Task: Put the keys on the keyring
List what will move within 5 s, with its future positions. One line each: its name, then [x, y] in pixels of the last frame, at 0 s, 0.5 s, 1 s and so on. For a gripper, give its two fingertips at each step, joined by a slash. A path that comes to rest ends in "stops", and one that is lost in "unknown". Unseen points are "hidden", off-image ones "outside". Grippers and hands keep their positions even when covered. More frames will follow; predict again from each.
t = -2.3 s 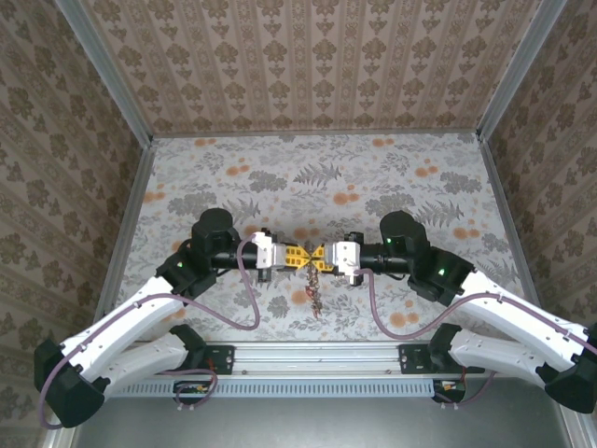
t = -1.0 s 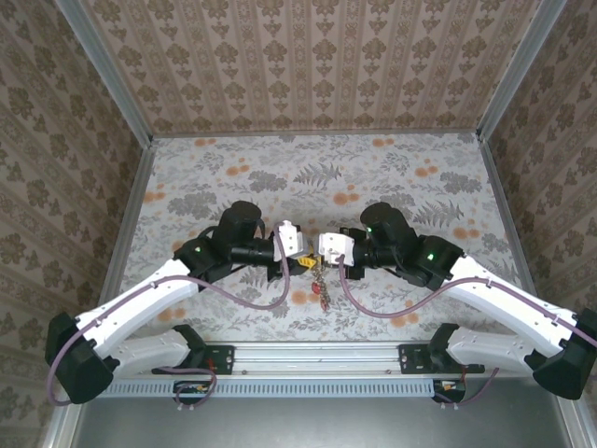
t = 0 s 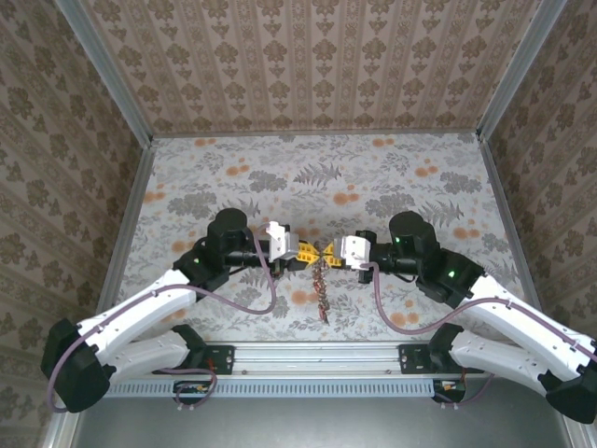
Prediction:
large metal keyring with tagged keys: [320, 277] [319, 272] [317, 267] stops
robot's left gripper: [318, 257]/[318, 257] [319, 255]/[319, 255] [320, 252]/[320, 252] [319, 255]/[319, 255] [318, 255]/[319, 257] [310, 245]/[312, 259] [317, 251]/[319, 257] [319, 249]/[320, 254] [322, 249]/[322, 249] [320, 247]/[321, 252] [320, 244]/[321, 250]

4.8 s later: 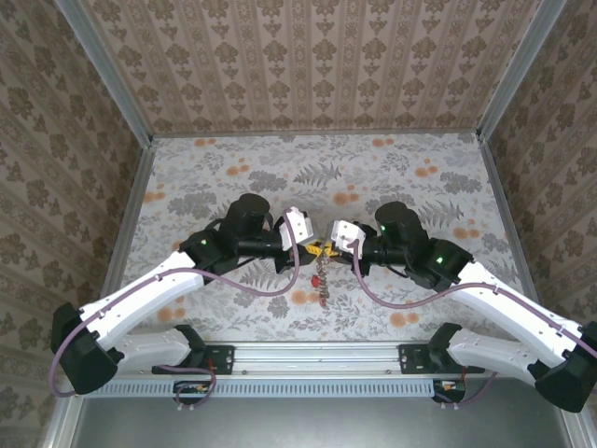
robot's left gripper: [319, 244]/[321, 251] [320, 246]/[321, 248] [316, 239]/[316, 239] [319, 241]/[319, 241] [320, 243]/[320, 243] [320, 246]/[320, 246] [314, 252]/[315, 261] [318, 252]/[318, 262] [324, 262]/[324, 262] [323, 259]/[323, 259] [325, 255]/[325, 255]
robot's right gripper: [326, 249]/[326, 249] [325, 249]/[325, 248] [329, 254]/[331, 244] [326, 251]/[328, 243] [322, 252]/[323, 244] [321, 252]/[321, 251] [326, 252]/[326, 251] [326, 264]/[326, 263] [326, 266]/[326, 264] [329, 268]/[330, 255] [325, 262]/[326, 256]

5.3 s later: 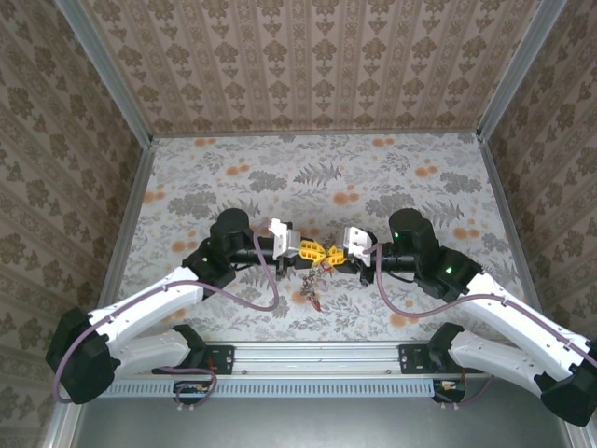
large metal keyring with tagged keys: [315, 272] [315, 279] [313, 279] [311, 276] [309, 274] [310, 275] [311, 275] [311, 274] [312, 274] [312, 273] [312, 255]
robot's left gripper: [325, 256]/[325, 256] [317, 260]/[317, 260] [313, 258]/[313, 258] [313, 257]/[313, 257] [313, 257]/[313, 257] [313, 257]/[313, 257] [313, 256]/[313, 256] [312, 259]/[312, 259] [313, 254]/[313, 254] [313, 253]/[313, 253] [277, 211]/[289, 232]
robot's right gripper: [325, 259]/[326, 258] [328, 261]/[328, 259] [325, 271]/[326, 256] [316, 262]/[318, 252] [317, 272]/[318, 262] [315, 274]/[316, 262] [317, 267]/[318, 265] [323, 262]/[324, 260] [321, 255]/[321, 253] [323, 252]/[323, 250] [322, 225]/[322, 223]

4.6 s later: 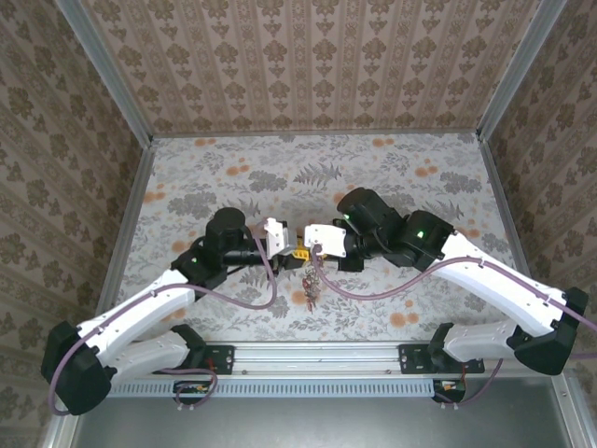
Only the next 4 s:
large metal keyring with tagged keys: [312, 273] [307, 253] [275, 243] [271, 243] [320, 246] [339, 251] stops
robot's left gripper: [313, 251]/[313, 254] [265, 206]/[281, 227] [181, 221]/[213, 214] [190, 228]/[221, 222] [188, 232]/[219, 226] [174, 229]/[209, 227] [182, 227]/[216, 229] [181, 217]/[213, 217] [180, 212]/[212, 212]
robot's right gripper: [323, 250]/[323, 249] [319, 222]/[319, 220] [265, 222]/[265, 221] [288, 229]/[288, 228] [354, 245]/[355, 241] [388, 242]/[395, 230] [389, 225]/[421, 215] [394, 218]/[425, 215] [400, 205]/[432, 205]

